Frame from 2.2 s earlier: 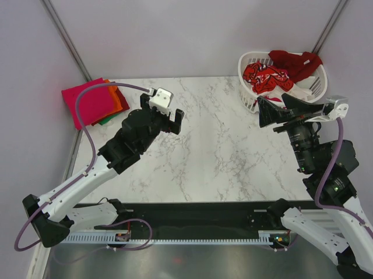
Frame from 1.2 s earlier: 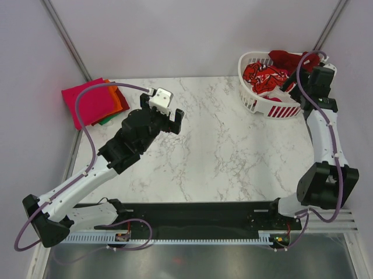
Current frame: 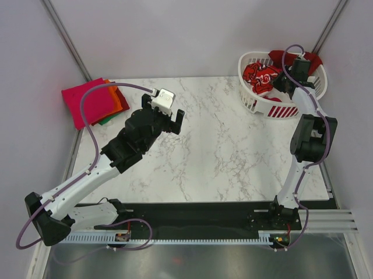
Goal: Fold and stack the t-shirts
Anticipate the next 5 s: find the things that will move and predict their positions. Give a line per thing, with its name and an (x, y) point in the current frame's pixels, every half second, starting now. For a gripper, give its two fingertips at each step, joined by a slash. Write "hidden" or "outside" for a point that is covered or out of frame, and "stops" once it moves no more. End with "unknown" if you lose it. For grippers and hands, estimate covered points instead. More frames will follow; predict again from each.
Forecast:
white t-shirt with red print: (273, 83) (260, 57) (226, 100) (210, 139) (209, 149) stops
robot's left gripper: (162, 103)/(183, 113) (162, 103)/(183, 113) (155, 103)/(177, 111) (149, 138)/(170, 142) (170, 152)/(185, 154) (137, 142)/(150, 136) (134, 160)/(145, 151) (138, 156)/(146, 148) (142, 150)/(142, 150) stops
robot's right gripper: (270, 83)/(271, 83) (261, 43)/(261, 43) (254, 22)/(273, 27) (225, 132)/(243, 136) (234, 141)/(252, 144) (195, 150)/(211, 146) (193, 158)/(209, 153) (199, 163)/(214, 157) (200, 165)/(216, 160) (183, 155)/(196, 150) (184, 154)/(191, 151)

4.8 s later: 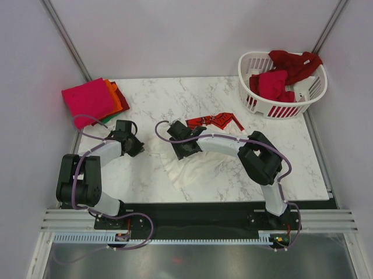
white t-shirt with red print: (209, 149) (208, 148) (208, 148) (194, 145) (199, 147) (197, 169) (188, 162) (188, 152) (189, 149) stops
robot's left gripper: (143, 149)/(143, 149) (143, 149)/(143, 149) (143, 149)/(143, 149) (131, 113)/(131, 113) (85, 98)/(85, 98) (37, 124)/(37, 124) (113, 79)/(113, 79) (107, 102)/(120, 96) (119, 122)/(132, 117) (131, 141)/(142, 136) (140, 132)/(150, 128)
robot's right gripper: (182, 155)/(192, 150) (189, 152)/(189, 152) (196, 138)/(196, 138) (227, 99)/(227, 99) (301, 91)/(301, 91) (367, 92)/(367, 92) (209, 50)/(215, 48) (201, 75)/(219, 70) (214, 94)/(234, 91) (216, 131)/(234, 130) (213, 120)/(229, 120)

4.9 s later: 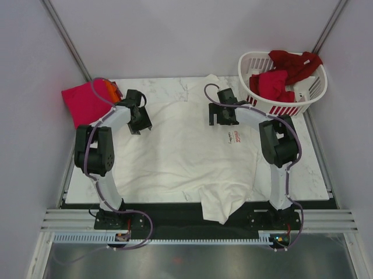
white t-shirt with red print: (189, 149) (191, 138) (191, 138) (191, 137) (191, 137) (191, 137) (191, 137) (191, 135) (190, 133) stops
robot's left gripper: (140, 133)/(149, 129) (144, 118)/(153, 115) (148, 109)/(158, 106) (161, 141)/(173, 140) (149, 155)/(161, 152) (147, 163)/(159, 160) (146, 167)/(158, 164) (138, 176)/(151, 169) (127, 182)/(140, 167) (124, 187)/(133, 175) (123, 185)/(129, 177)
robot's right gripper: (213, 124)/(229, 123) (212, 105)/(228, 106) (212, 102)/(228, 103) (231, 138)/(249, 143) (230, 185)/(241, 192) (223, 194)/(237, 201) (227, 197)/(229, 198) (234, 181)/(234, 181) (242, 175)/(242, 175) (243, 168)/(243, 168) (244, 168)/(244, 168)

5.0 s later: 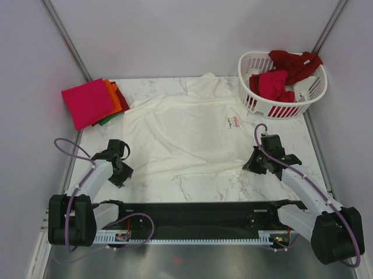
white t-shirt with red print: (190, 132) (190, 131) (189, 129) (188, 128) (189, 123) stops
robot's left gripper: (123, 184)/(129, 177) (129, 173)/(129, 173) (131, 166)/(131, 166) (125, 163)/(125, 163) (121, 146)/(121, 146) (123, 147)/(123, 147) (124, 145)/(127, 143) (114, 136)/(123, 129) (127, 156)/(134, 152) stops
robot's right gripper: (244, 168)/(244, 168) (246, 167)/(246, 167) (246, 172)/(246, 172) (244, 150)/(244, 150) (232, 118)/(232, 118) (222, 117)/(222, 117) (213, 111)/(223, 113) (221, 99)/(235, 101) (217, 125)/(223, 125) (216, 124)/(222, 125) (217, 121)/(221, 122)

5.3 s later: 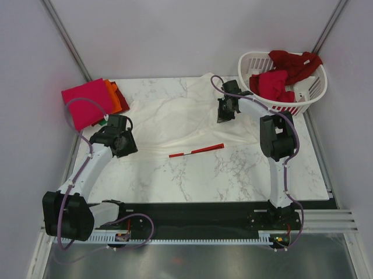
white t-shirt with red print: (189, 123) (189, 123) (189, 123) (189, 123) (189, 123) (190, 124) (191, 124) (191, 124) (190, 125) (191, 128) (194, 139)
robot's left gripper: (128, 153)/(135, 151) (128, 154)/(136, 151) (128, 154)/(135, 151) (124, 158)/(138, 153) (126, 160)/(140, 154) (119, 160)/(131, 154) (123, 162)/(133, 156) (123, 167)/(132, 161) (125, 158)/(125, 158) (127, 156)/(127, 156) (124, 178)/(134, 168)
robot's right gripper: (219, 121)/(219, 121) (201, 107)/(202, 108) (195, 103)/(205, 107) (235, 112)/(249, 117) (249, 139)/(261, 145) (256, 141)/(256, 141) (256, 139)/(256, 139) (255, 139)/(255, 139) (250, 140)/(250, 140) (255, 145)/(255, 145) (259, 154)/(273, 167)

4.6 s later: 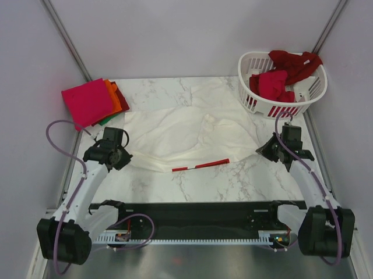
white t-shirt with red print: (192, 133) (195, 142) (195, 144) (195, 144) (195, 144) (195, 143) (196, 142) (197, 142) (198, 142) (199, 146) (199, 149)
robot's left gripper: (127, 161)/(127, 161) (121, 182)/(132, 172) (129, 170)/(136, 164) (133, 172)/(138, 168) (134, 177)/(139, 173) (135, 176)/(139, 172) (136, 175)/(140, 172) (136, 167)/(141, 162) (142, 169)/(147, 166) (142, 183)/(147, 179) (139, 164)/(147, 157)
robot's right gripper: (258, 151)/(258, 151) (260, 155)/(274, 168) (213, 149)/(227, 151) (190, 150)/(203, 150) (191, 158)/(202, 157) (199, 157)/(199, 157) (202, 145)/(202, 145) (189, 139)/(206, 135) (225, 146)/(240, 147) (226, 164)/(242, 168) (233, 152)/(251, 158)

